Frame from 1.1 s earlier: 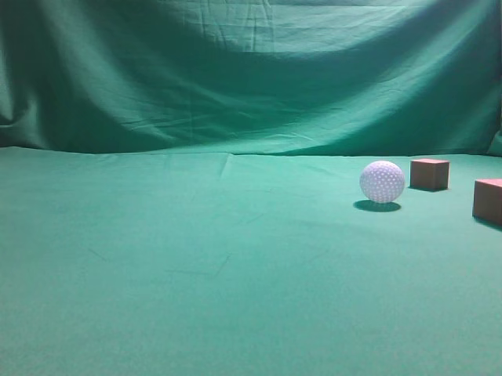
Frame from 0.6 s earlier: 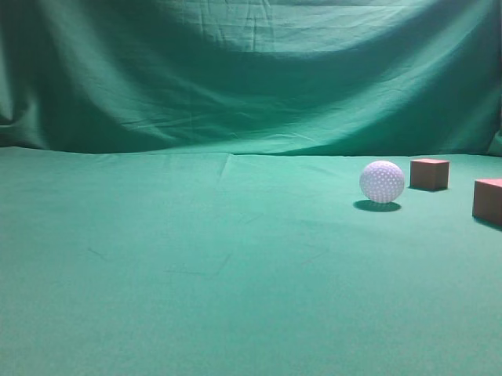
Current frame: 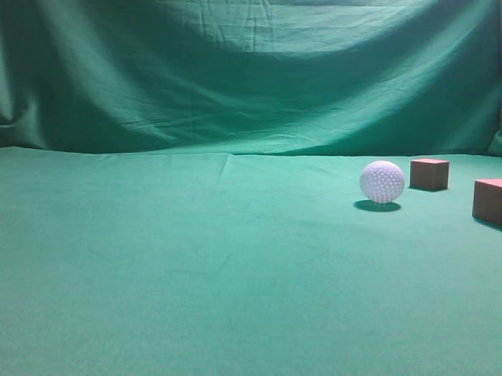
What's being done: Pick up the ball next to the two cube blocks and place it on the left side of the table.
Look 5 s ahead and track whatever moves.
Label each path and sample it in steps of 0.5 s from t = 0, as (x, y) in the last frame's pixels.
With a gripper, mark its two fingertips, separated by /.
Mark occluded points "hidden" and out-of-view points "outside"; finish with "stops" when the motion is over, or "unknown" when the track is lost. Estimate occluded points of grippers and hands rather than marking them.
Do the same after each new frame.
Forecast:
white golf ball: (382, 182) (382, 182) (382, 182) (382, 182) (382, 182) (382, 182) (381, 179) (380, 176) (270, 143) (75, 87) (0, 156)
robot's right gripper: outside outside outside outside outside (442, 69)/(445, 69) (359, 141)/(404, 140) (349, 191)/(384, 188) (288, 105)/(312, 109) (50, 57)/(80, 65) outside

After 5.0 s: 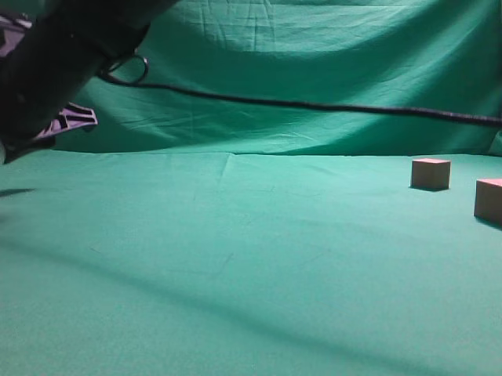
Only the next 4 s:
white golf ball: (0, 153) (0, 169) stops
robot's right gripper: outside outside (35, 6)/(63, 14) outside outside stops

